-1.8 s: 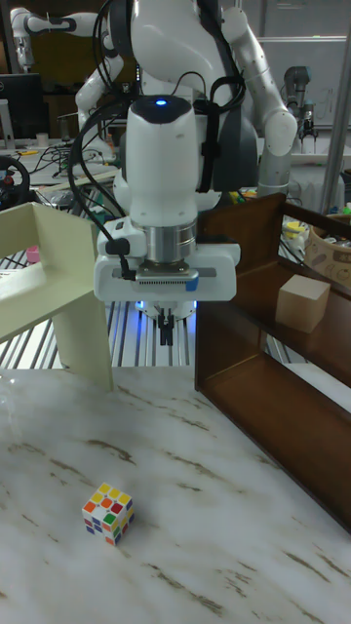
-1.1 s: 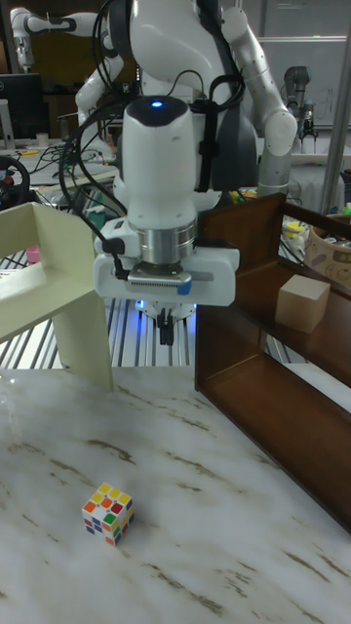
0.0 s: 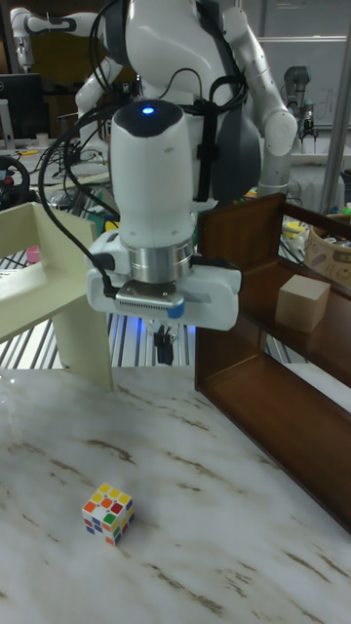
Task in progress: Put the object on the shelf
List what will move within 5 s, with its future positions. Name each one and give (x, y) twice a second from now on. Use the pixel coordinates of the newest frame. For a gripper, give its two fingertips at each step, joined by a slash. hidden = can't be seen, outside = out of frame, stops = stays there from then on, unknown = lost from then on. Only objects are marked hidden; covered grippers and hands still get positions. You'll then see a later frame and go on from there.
robot gripper: (161, 362)/(169, 364) (159, 373)/(167, 375) (157, 379)/(165, 380) (156, 380)/(164, 382) (155, 382)/(162, 384) (152, 387)/(159, 389) (148, 394)/(155, 396) (137, 411)/(145, 413) (125, 434)/(133, 437) (121, 454)/(128, 457) (116, 475)/(123, 477)

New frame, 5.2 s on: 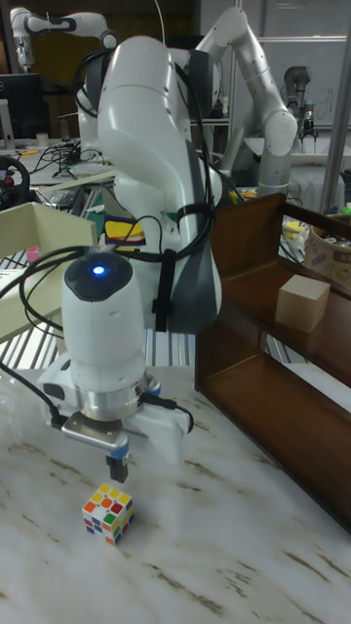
robot gripper: (115, 479)/(122, 481) (111, 486)/(121, 490) (108, 494)/(120, 499) (101, 497)/(123, 506) (91, 493)/(134, 510) (85, 493)/(141, 516) (85, 500)/(140, 523) (86, 502)/(140, 525) (86, 505)/(139, 527) (88, 506)/(137, 526) (91, 507)/(134, 525)

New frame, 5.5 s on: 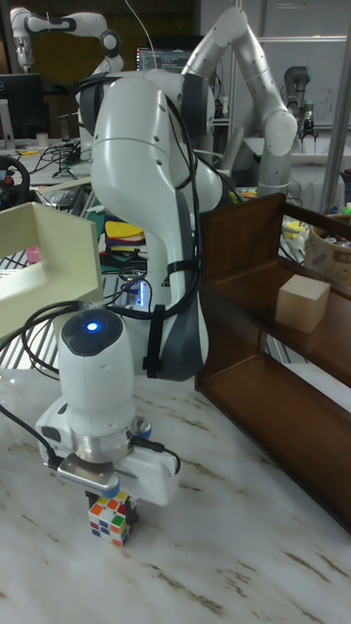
Rubik's cube: (114, 518) (112, 495) (110, 473) (108, 457) (104, 444) (103, 443) (103, 443) (103, 444) (88, 421) (70, 392) (53, 369)
robot gripper: (94, 508)/(131, 523) (92, 486)/(130, 502) (89, 463)/(130, 481) (86, 447)/(127, 465) (82, 434)/(123, 452) (82, 431)/(122, 451) (82, 430)/(121, 452) (82, 430)/(120, 453) (67, 406)/(105, 429) (48, 375)/(87, 399) (30, 352)/(70, 375)

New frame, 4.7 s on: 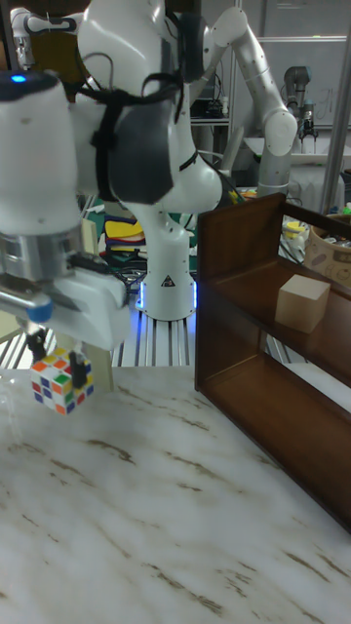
Rubik's cube: (63, 381) (46, 362) (30, 343) (30, 343) (26, 337) (22, 329) (17, 323) (12, 314) (6, 306) (1, 302) (0, 308)
robot gripper: (40, 363)/(80, 387) (24, 345)/(64, 367) (7, 326)/(48, 348) (8, 325)/(47, 348) (5, 318)/(42, 342) (1, 310)/(37, 334) (0, 303)/(32, 327) (0, 293)/(24, 316) (0, 284)/(15, 305) (0, 280)/(6, 300) (0, 282)/(2, 302)

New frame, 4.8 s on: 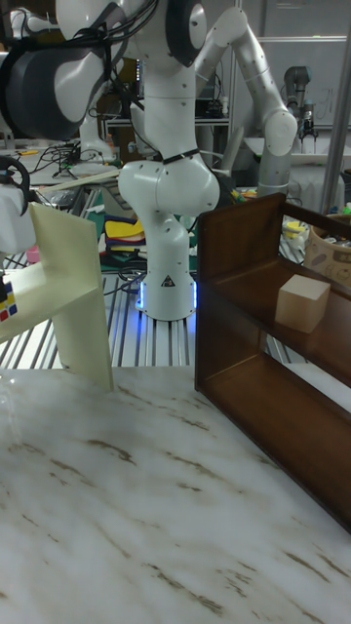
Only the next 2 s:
Rubik's cube: (0, 304) (0, 313) (0, 322) stops
robot gripper: (0, 282)/(1, 302) (0, 281)/(4, 303) (0, 280)/(7, 304) (0, 271)/(12, 297) (0, 260)/(19, 289)

